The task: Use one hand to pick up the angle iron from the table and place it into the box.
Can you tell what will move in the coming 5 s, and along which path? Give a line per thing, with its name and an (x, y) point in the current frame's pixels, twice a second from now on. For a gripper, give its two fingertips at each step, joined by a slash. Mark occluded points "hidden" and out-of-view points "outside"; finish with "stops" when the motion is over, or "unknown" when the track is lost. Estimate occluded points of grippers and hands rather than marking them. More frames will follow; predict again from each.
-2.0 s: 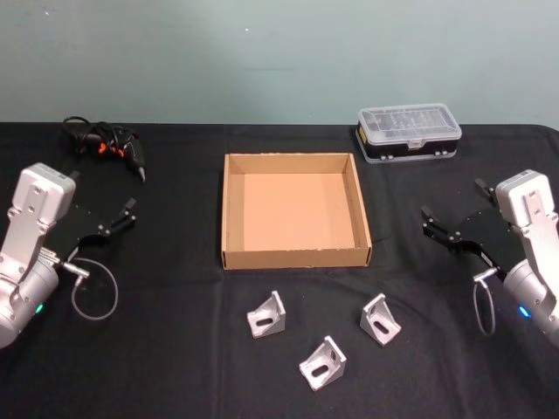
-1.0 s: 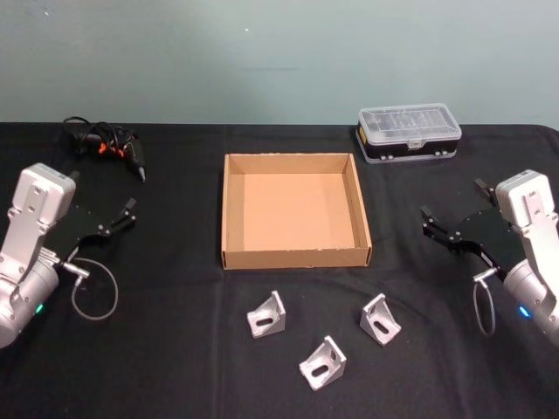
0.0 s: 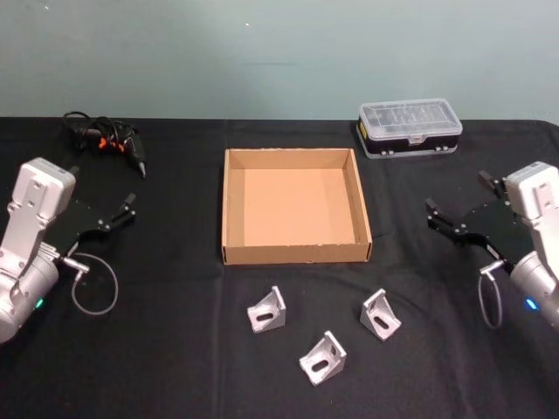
silver angle bracket: (380, 319) (380, 319) (380, 319) (380, 319) (380, 319) (380, 319) (380, 319) (380, 313) (382, 295) (380, 246) (364, 183)
robot's right gripper: (432, 204)/(482, 178) (440, 197)/(490, 164) (404, 258)/(442, 218) (376, 316)/(407, 272) (372, 331)/(403, 288) (362, 324)/(394, 285) (352, 325)/(383, 287) (360, 317)/(379, 292) (363, 313)/(377, 294) (370, 233)/(387, 213) (347, 184)/(364, 165)

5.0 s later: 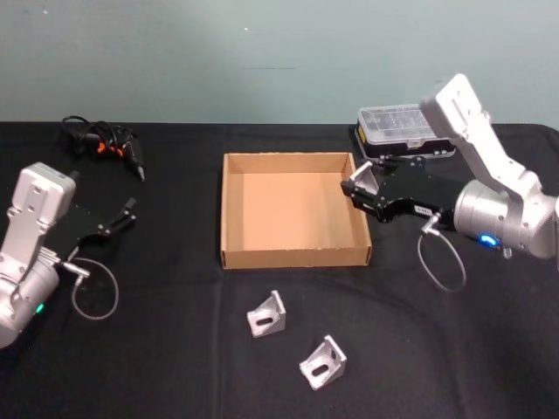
silver angle bracket: (364, 183) (343, 190) (334, 207) (335, 223) (337, 228) stops
robot's right gripper: (347, 184)/(364, 165) (328, 193)/(342, 176) (319, 211)/(332, 193) (319, 221)/(338, 197) (325, 207)/(357, 170) (340, 203)/(374, 164) (334, 258)/(365, 211) (315, 319)/(343, 270) (313, 349)/(339, 300) (316, 362)/(343, 314) (314, 368)/(341, 320)

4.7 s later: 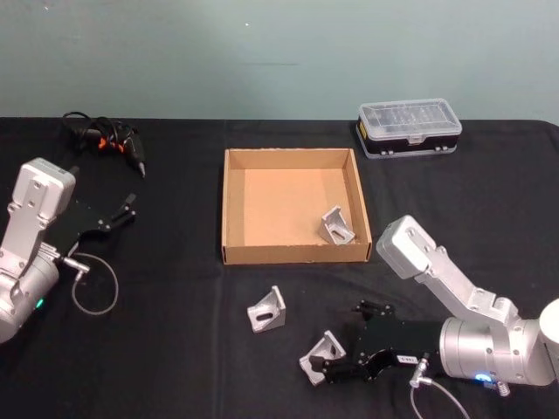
silver angle bracket: (323, 361) (323, 361) (323, 361) (327, 361) (330, 324) (330, 253) (316, 208) (307, 209) (299, 214) (294, 217) (305, 218)
robot's right gripper: (316, 365)/(342, 317) (313, 367)/(338, 322) (319, 356)/(333, 332) (328, 348)/(331, 343) (329, 311)/(332, 306) (346, 217)/(350, 213) (321, 192)/(325, 188) (309, 197)/(312, 193) (301, 204)/(304, 200) (296, 206)/(299, 202) (287, 212)/(299, 196)

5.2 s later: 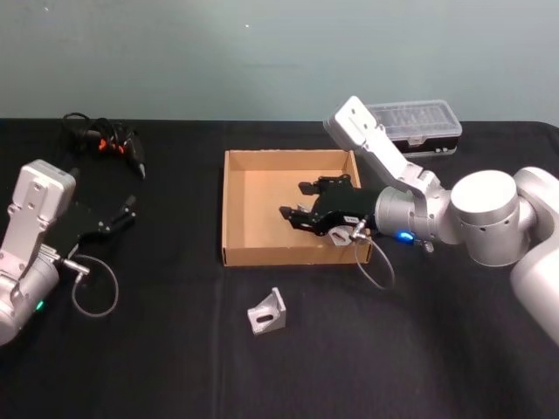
silver angle bracket: (267, 313) (267, 313) (267, 313) (267, 313) (267, 313) (267, 313) (267, 313) (267, 313) (263, 313) (275, 249) (327, 190)
robot's right gripper: (286, 212)/(303, 189) (290, 224)/(315, 181) (300, 275)/(310, 220) (288, 320)/(288, 262) (280, 328)/(278, 272) (281, 335)/(278, 280) (279, 335)/(276, 282) (275, 326)/(274, 287) (271, 315)/(271, 289) (280, 256)/(286, 229) (346, 181)/(361, 159)

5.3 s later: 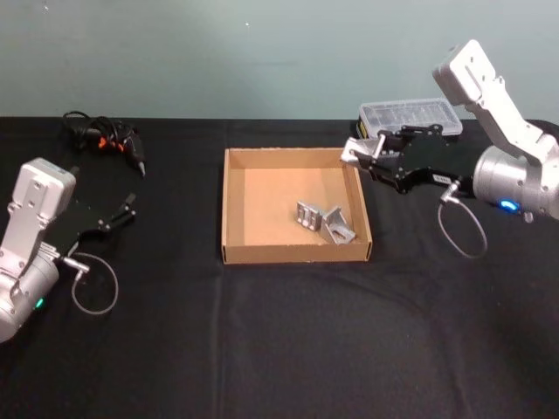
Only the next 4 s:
silver angle bracket: (363, 152) (349, 163) (340, 170) (332, 177) (329, 187) (329, 195) stops
robot's right gripper: (365, 161)/(382, 141) (351, 172)/(365, 154) (338, 179)/(351, 161) (333, 181)/(346, 164) (330, 187)/(343, 170) (326, 197)/(350, 166) (336, 176)/(369, 141) (385, 155)/(430, 120) (424, 182)/(475, 153)

